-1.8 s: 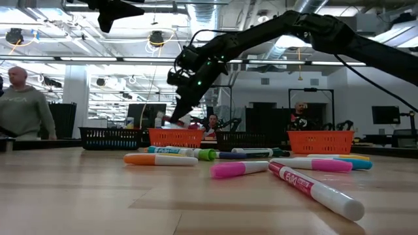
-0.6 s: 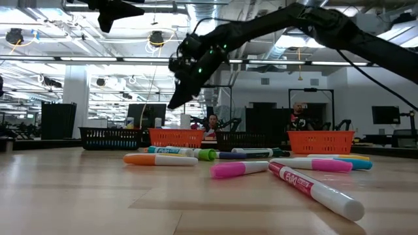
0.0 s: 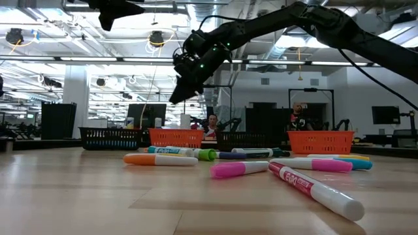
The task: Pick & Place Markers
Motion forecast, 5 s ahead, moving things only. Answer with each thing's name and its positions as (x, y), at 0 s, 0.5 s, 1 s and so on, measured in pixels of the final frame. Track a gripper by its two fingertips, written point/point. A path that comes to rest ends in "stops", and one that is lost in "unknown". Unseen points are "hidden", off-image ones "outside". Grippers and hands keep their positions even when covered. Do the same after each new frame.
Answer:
teal marker: (170, 151) (170, 151) (170, 151) (170, 151) (170, 151) (170, 151) (170, 151) (170, 151) (170, 151) (165, 151) (155, 151)
robot's left gripper: (145, 11)/(145, 1) (145, 8)/outside (146, 11)/outside (157, 39)/(156, 29) (170, 71)/(168, 63) (175, 104)/(168, 99) (176, 113)/(163, 109) (177, 139)/(166, 137) (175, 144)/(162, 143) (175, 144)/(163, 143) (174, 160)/(162, 161)
robot's right gripper: (171, 100)/(174, 102) (180, 62)/(180, 72) (197, 13)/(195, 24) (224, 19)/(225, 28) (260, 34)/(263, 42) (263, 31)/(266, 40) (262, 25)/(264, 35) stops

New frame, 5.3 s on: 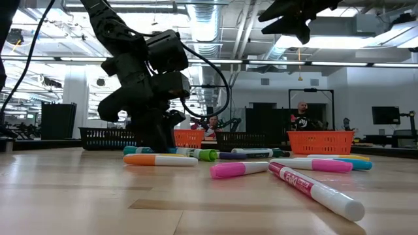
teal marker: (154, 151) (150, 81) (143, 27) (160, 18) (181, 103) (180, 120) hidden hidden hidden hidden hidden
robot's left gripper: (169, 163)/(162, 163) (160, 132)/(155, 131) outside (180, 6)/outside (194, 101)/(194, 102) (191, 114)/(191, 116) (187, 130)/(186, 131) (187, 129)/(187, 131) (200, 89)/(200, 89) (195, 82)/(186, 83) (191, 122)/(179, 123)

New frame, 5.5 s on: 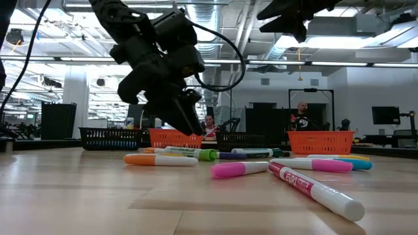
light green marker: (190, 153) (190, 153) (188, 153) (177, 148) (170, 122) (171, 105) (179, 92) (187, 79) (183, 102) (178, 125) hidden
robot's left gripper: (202, 132)/(192, 132) (199, 135)/(189, 134) (197, 144)/(187, 144) (194, 159)/(186, 160) (179, 151)/(175, 150) (185, 60)/(183, 57) (178, 16)/(173, 9) (196, 77)/(196, 75) (181, 120)/(181, 120) (187, 130)/(187, 130) (184, 132)/(185, 132)
robot's right gripper: (258, 21)/(260, 31) (257, 37)/(260, 47) (257, 38)/(259, 48) (256, 36)/(258, 45) stops

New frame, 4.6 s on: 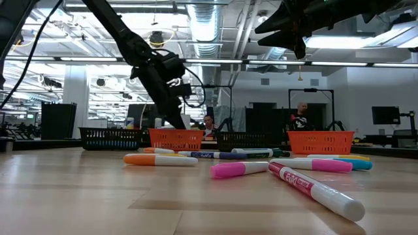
dark green marker: (257, 153) (257, 153) (257, 153) (257, 153) (257, 153) (257, 153) (257, 153) (257, 153) (257, 153) (257, 153) (251, 129)
robot's left gripper: (185, 132)/(186, 132) (184, 132)/(185, 132) (184, 131)/(185, 131) (201, 85)/(201, 82) (208, 64)/(206, 58) (188, 86)/(187, 79) (170, 67)/(169, 60) (165, 65)/(164, 58) (170, 64)/(169, 56) stops
robot's right gripper: (255, 34)/(257, 43) (255, 34)/(257, 43) (255, 34)/(257, 43) (255, 34)/(257, 44) (255, 34)/(258, 44) (259, 50)/(260, 58) (257, 93)/(255, 95) (281, 118)/(268, 116) (274, 146)/(261, 142) (277, 165)/(265, 161) (273, 156)/(271, 155)

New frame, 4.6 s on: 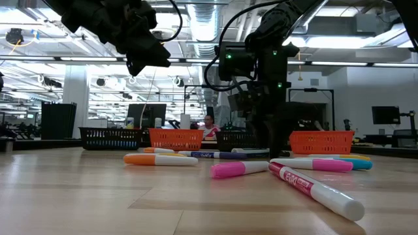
dark green marker: (257, 153) (249, 123) (237, 89) (206, 40) (187, 10) (187, 11) (186, 11) (185, 15) (183, 23) (182, 31) (182, 54)
robot's left gripper: (170, 64)/(169, 56) (170, 64)/(170, 57) (170, 64)/(170, 57) (186, 37)/(186, 30) (188, 23)/(187, 11) (189, 21)/(188, 9) (189, 23)/(188, 12) (189, 18)/(188, 8) (189, 11)/(189, 5) (188, 13)/(188, 7) (181, 51)/(181, 48)
robot's right gripper: (277, 165)/(267, 162) (269, 148)/(267, 147) (239, 80)/(238, 81) (198, 20)/(197, 23) (197, 25)/(197, 28) (193, 22)/(193, 25) (192, 21)/(191, 24) (188, 20)/(188, 23) (187, 21)/(187, 24) (188, 20)/(188, 28) (219, 39)/(217, 55)

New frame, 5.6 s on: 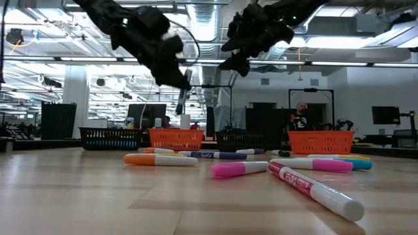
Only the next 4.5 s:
dark green marker: (184, 93) (181, 106) (178, 120) hidden hidden hidden hidden hidden hidden hidden
robot's left gripper: (190, 88)/(191, 86) (182, 107)/(183, 106) (179, 127)/(179, 127) (178, 127)/(178, 128) (181, 125)/(180, 126) (183, 102)/(184, 102) (184, 24)/(185, 18) outside outside outside
robot's right gripper: (222, 48)/(219, 64) (247, 33)/(246, 47) (261, 26)/(260, 40) (265, 23)/(265, 37) stops

